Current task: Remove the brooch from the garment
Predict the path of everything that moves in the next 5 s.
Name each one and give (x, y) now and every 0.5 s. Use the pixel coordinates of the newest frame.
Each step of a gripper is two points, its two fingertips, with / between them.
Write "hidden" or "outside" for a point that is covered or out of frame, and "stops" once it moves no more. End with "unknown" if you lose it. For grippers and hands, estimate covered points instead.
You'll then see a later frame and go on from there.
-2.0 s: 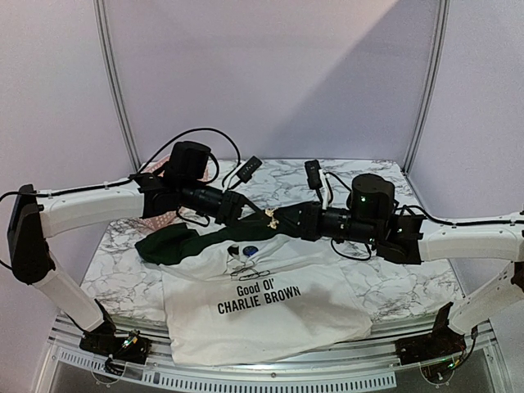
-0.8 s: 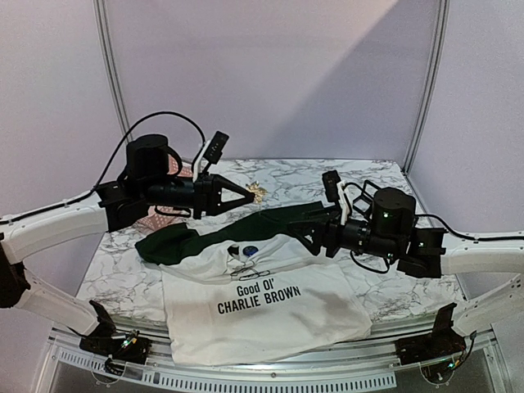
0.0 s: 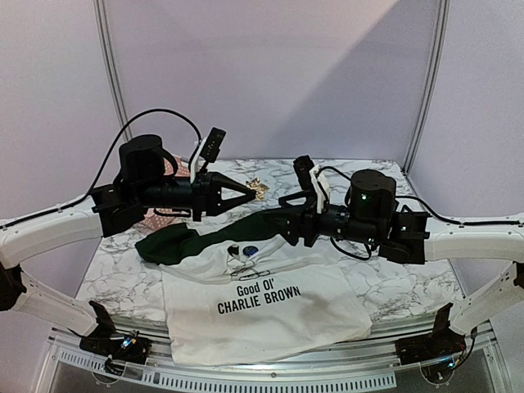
robot's left gripper: (255, 195)/(255, 195) (255, 196)/(255, 196) (255, 196)/(255, 197) (255, 197)/(255, 197) (255, 199)/(255, 199) (256, 200)/(256, 201) stops
robot's right gripper: (263, 218)/(278, 202) (260, 216)/(275, 200) (258, 216)/(273, 200) (258, 212)/(270, 199) (258, 212)/(268, 200) (258, 211)/(267, 199) (258, 206)/(264, 197) (260, 203)/(264, 196) (260, 201)/(264, 196) stops

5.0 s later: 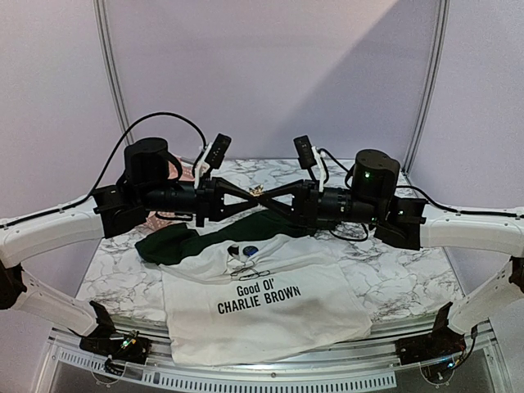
gold brooch: (257, 194) (259, 196) (259, 198) (262, 203) (264, 202) (264, 201) (263, 200) stops
robot's right gripper: (261, 198)/(264, 196) (263, 196)/(265, 194) (265, 194)/(267, 192) (267, 203)/(271, 196) (263, 214)/(267, 204) (262, 214)/(266, 206) (262, 209)/(265, 203) (263, 206)/(265, 202) (264, 202)/(265, 200) stops

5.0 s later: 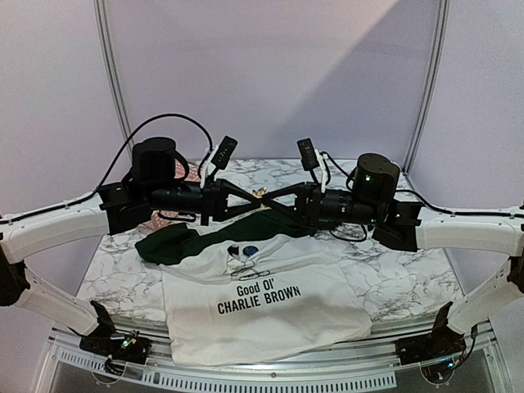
gold brooch: (260, 197) (260, 199) (260, 200) (260, 200) (262, 200) (263, 201) (262, 201) (264, 215) (269, 240) (277, 272) (278, 276)
robot's left gripper: (260, 203)/(260, 204) (260, 204)/(260, 205) (260, 205)/(260, 205) (260, 205)/(260, 205) (260, 205)/(260, 205) (260, 206)/(260, 206) (260, 206)/(260, 207) (260, 206)/(260, 207) (253, 190)/(258, 204) (229, 173)/(241, 179) (233, 179)/(244, 182)
robot's right gripper: (264, 198)/(265, 197) (265, 199)/(266, 198) (266, 200)/(267, 199) (265, 201)/(267, 198) (273, 203)/(274, 199) (273, 200)/(274, 198) (273, 200)/(273, 199) (273, 200)/(273, 200) (280, 196)/(280, 196) (291, 215)/(299, 212) (286, 247)/(294, 247)

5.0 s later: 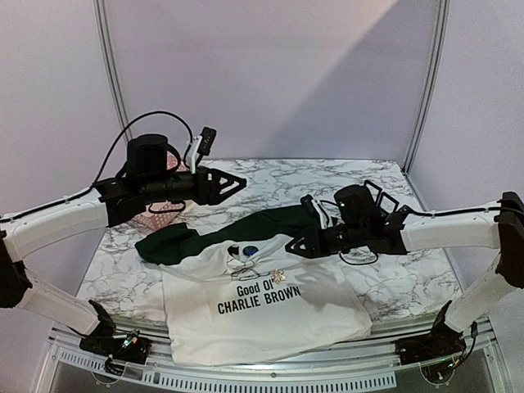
gold brooch: (278, 276) (278, 276) (278, 278) (278, 277) (279, 277) (286, 275) (288, 270) (291, 239) (285, 247) (281, 258) (280, 260)
robot's left gripper: (235, 181)/(246, 184) (266, 246)/(276, 246) (273, 270)/(282, 269) (270, 270)/(279, 270) (272, 275)/(279, 274) (281, 273)/(281, 273) (285, 270)/(285, 270) (287, 230)/(287, 230) (275, 251)/(275, 251) stops
robot's right gripper: (287, 247)/(295, 247) (308, 228)/(316, 229) (321, 231)/(329, 232) (322, 232)/(329, 233) (322, 232)/(329, 233) (322, 232)/(329, 233) (327, 227)/(334, 226) (327, 229)/(333, 224) (309, 230)/(312, 226) (292, 243)/(294, 241) (289, 250)/(290, 248)

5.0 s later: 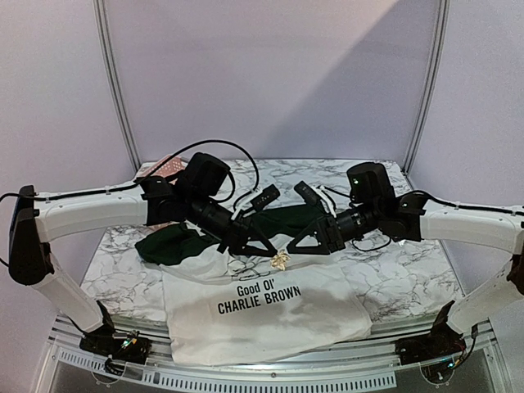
gold brooch: (280, 260) (280, 261) (280, 261) (286, 243) hidden hidden hidden hidden hidden hidden hidden
robot's left gripper: (275, 254)/(275, 254) (275, 255)/(275, 255) (275, 255)/(275, 255) (262, 232)/(268, 245) (186, 156)/(209, 165) (185, 159)/(209, 167) stops
robot's right gripper: (288, 251)/(289, 249) (283, 252)/(283, 251) (282, 253)/(282, 252) (289, 234)/(289, 234) (341, 186)/(341, 186) (363, 189)/(364, 189) (372, 189)/(372, 189) (367, 191)/(367, 191) (366, 192)/(366, 191) (362, 196)/(367, 193) (353, 194)/(363, 190)

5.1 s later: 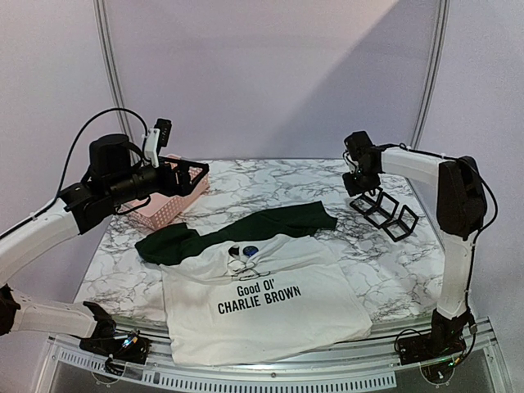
round blue badge: (251, 251) (251, 251) (251, 251) (251, 251) (251, 251) (251, 251) hidden hidden (265, 252) hidden hidden
robot's left gripper: (183, 163)/(208, 168) (184, 167)/(209, 171) (216, 202)/(239, 209) (217, 217)/(241, 224) (217, 231)/(232, 233) (224, 240)/(224, 240) (207, 210)/(208, 210) (190, 234)/(191, 234) (170, 219)/(191, 218) (227, 224)/(244, 226) (228, 238)/(243, 240)
robot's right gripper: (351, 190)/(363, 186) (345, 178)/(362, 177) (320, 197)/(334, 195) (315, 235)/(331, 234) (315, 242)/(327, 242) (314, 241)/(316, 241) (327, 237)/(327, 237) (345, 251)/(345, 251) (328, 225)/(342, 225) (274, 245)/(287, 239) (252, 251)/(262, 243)

